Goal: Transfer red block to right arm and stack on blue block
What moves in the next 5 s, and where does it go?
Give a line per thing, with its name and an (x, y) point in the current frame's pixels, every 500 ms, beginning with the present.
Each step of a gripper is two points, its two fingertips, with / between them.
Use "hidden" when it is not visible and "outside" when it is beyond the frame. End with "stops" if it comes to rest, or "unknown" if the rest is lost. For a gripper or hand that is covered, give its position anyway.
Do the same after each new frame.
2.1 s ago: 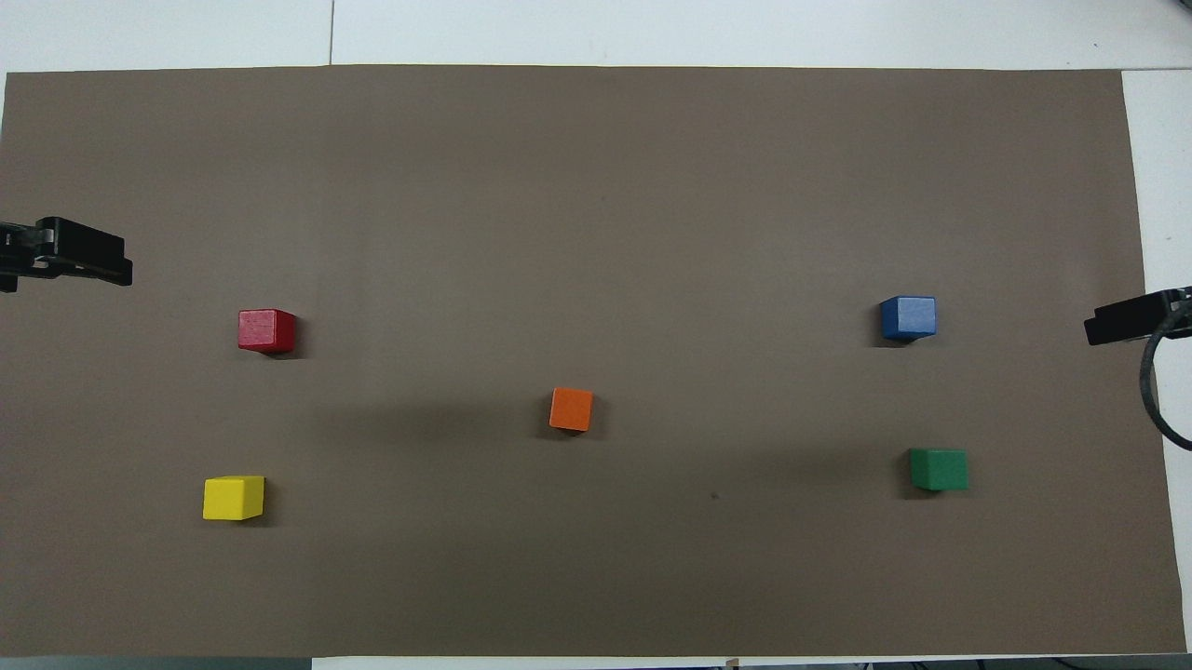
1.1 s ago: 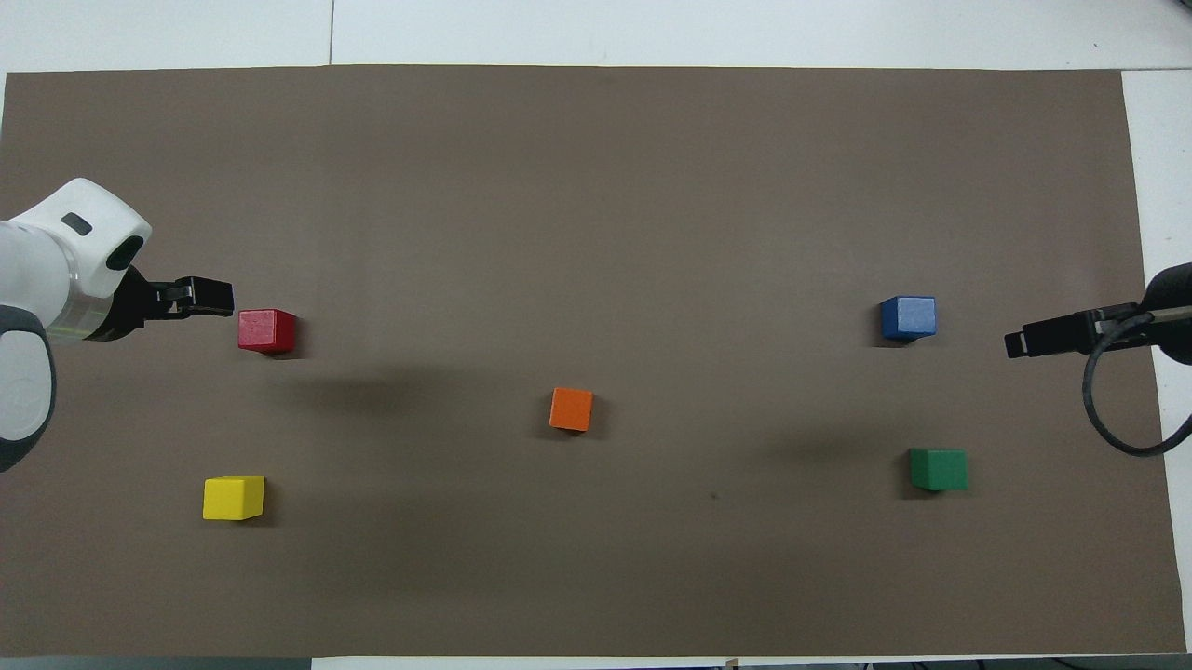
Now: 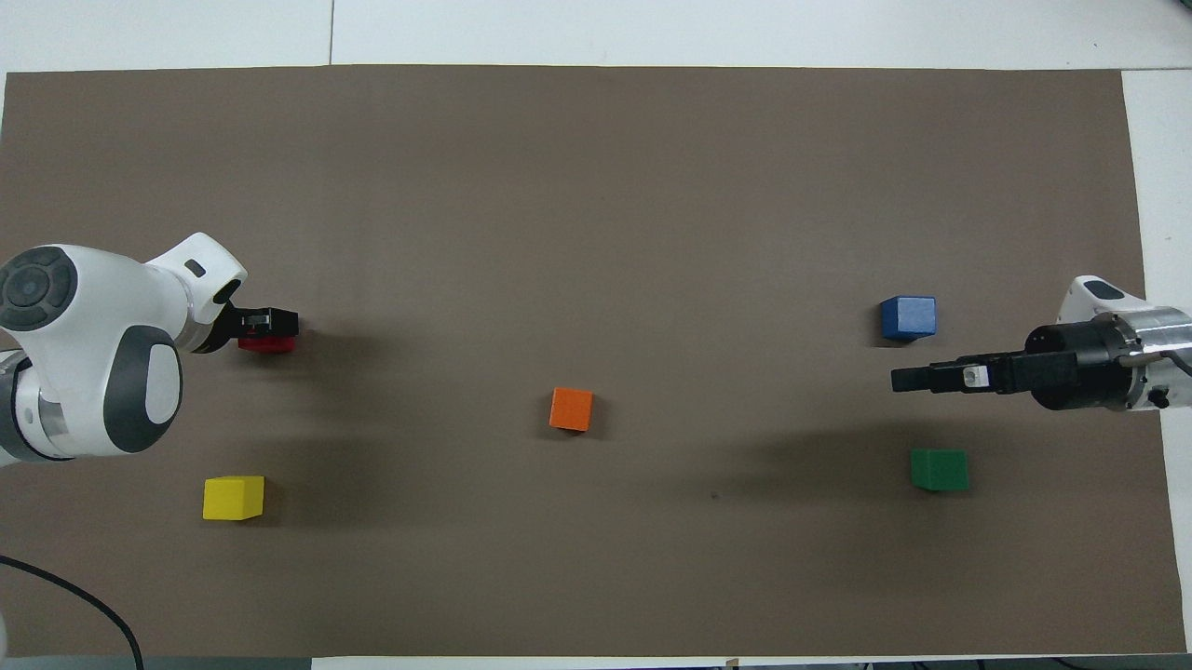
red block: (266, 331) (270, 322) (337, 374) (426, 396) (504, 372) (527, 370) (531, 386) (530, 394) (527, 398) (536, 393) (608, 365)
robot's left gripper: (292, 326)/(227, 329) (297, 311)/(260, 324) (351, 335)/(316, 379) (494, 377)/(489, 449) (506, 343)/(527, 408) (525, 344)/(547, 405) (532, 359)/(548, 420) (532, 368)/(545, 428) (528, 371)/(541, 431) (517, 354)/(526, 456) (335, 326)/(306, 423)
robot's right gripper: (890, 381)/(926, 380) (834, 404)/(918, 400) (737, 400)/(841, 389) (688, 397)/(796, 387) (619, 381)/(710, 385) (552, 375)/(624, 382) (506, 405)/(572, 390) (504, 406)/(571, 387) (498, 409)/(539, 396) (500, 403)/(542, 391) (563, 374)/(606, 358)

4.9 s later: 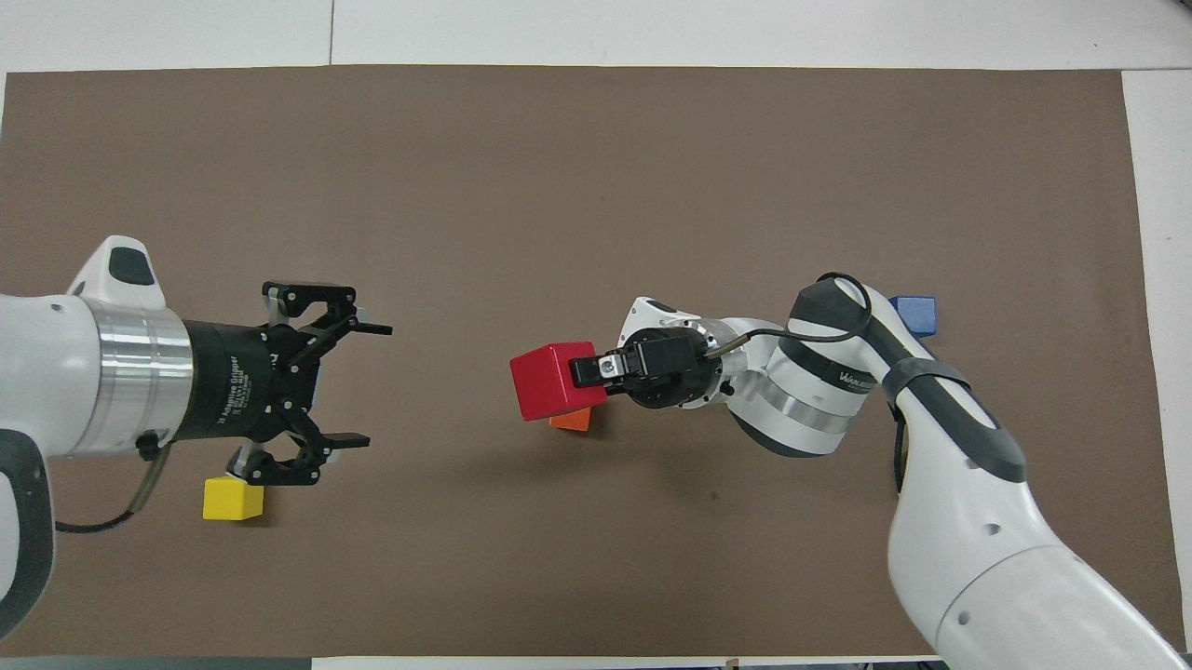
red block: (557, 380) (745, 327) (894, 313) (970, 342) (965, 319) (945, 306) (930, 303) stops
robot's left gripper: (388, 333)/(372, 437) (211, 343)/(143, 405) (137, 302)/(37, 328) (207, 280)/(106, 284) (152, 277)/(51, 286) (159, 279)/(58, 287) (159, 279)/(58, 288) (160, 280)/(59, 289) (159, 281)/(59, 289) (147, 280)/(47, 290) (145, 280)/(44, 291)
robot's right gripper: (526, 389)/(569, 375) (717, 339)/(757, 319) (873, 327)/(877, 313) (980, 344)/(940, 344) (989, 298)/(935, 298) (955, 306)/(909, 305) (942, 305)/(900, 303) (946, 304)/(904, 300) (957, 305)/(904, 299) (961, 299)/(898, 292) (1017, 257)/(934, 251)

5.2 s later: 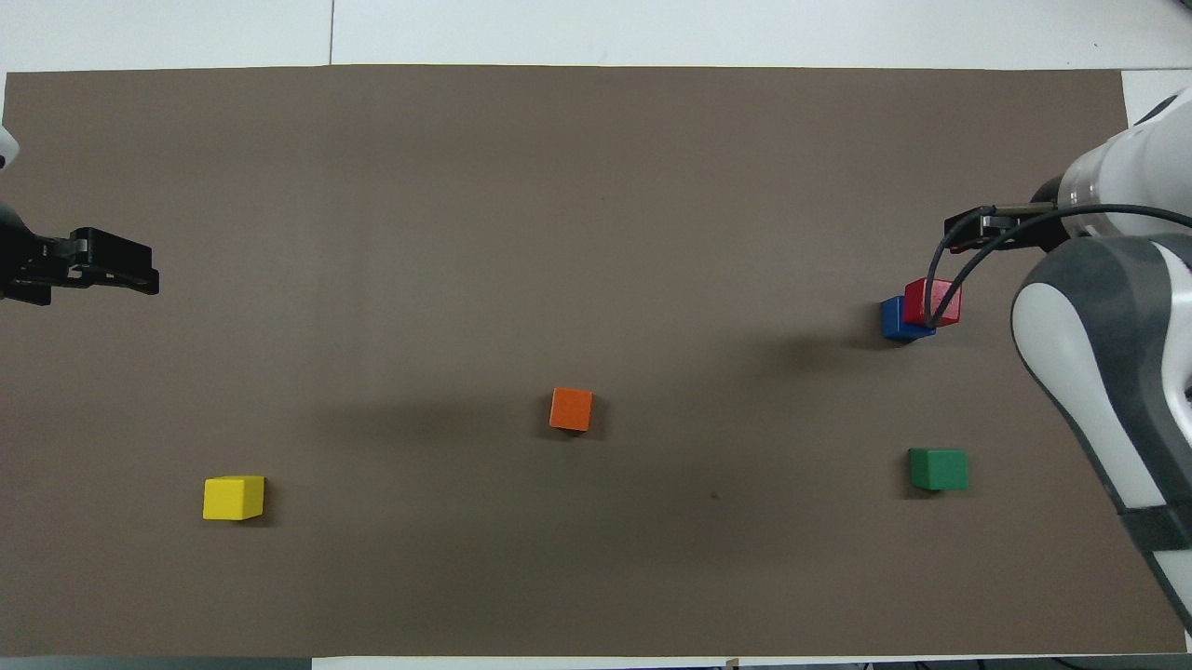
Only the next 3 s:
robot's left gripper: (146, 280)/(46, 290) (156, 285)/(55, 293) (138, 290)/(36, 301) (132, 288)/(26, 298) stops
robot's right gripper: (1047, 242)/(957, 242) (1130, 281)/(1028, 295) (1161, 309)/(1057, 320) outside/(1095, 332) outside/(1108, 348) outside/(1093, 350) outside/(1095, 349)

